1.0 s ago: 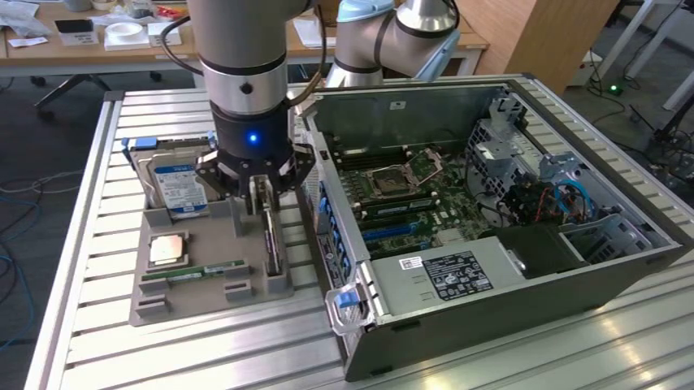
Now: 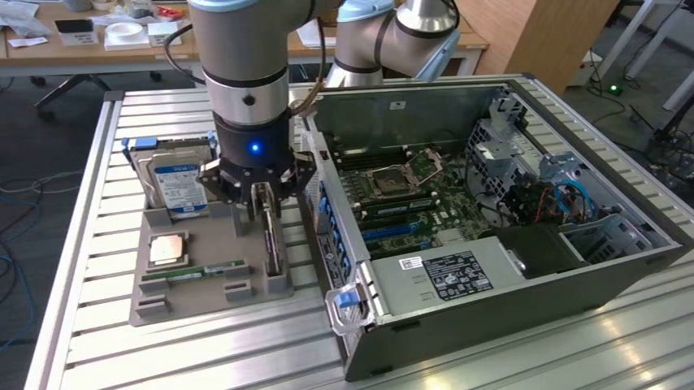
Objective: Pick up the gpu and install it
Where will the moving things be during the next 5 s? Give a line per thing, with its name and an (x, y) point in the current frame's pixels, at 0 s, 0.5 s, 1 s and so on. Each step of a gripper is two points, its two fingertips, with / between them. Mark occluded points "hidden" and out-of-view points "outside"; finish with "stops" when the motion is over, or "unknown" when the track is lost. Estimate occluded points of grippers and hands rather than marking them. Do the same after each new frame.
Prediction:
black two-finger gripper: (252, 220)/(279, 217) (252, 222)/(279, 219) (253, 224)/(280, 221) (254, 226)/(280, 223) (254, 229)/(280, 226) (255, 232)/(281, 229) (255, 234)/(281, 231) stops

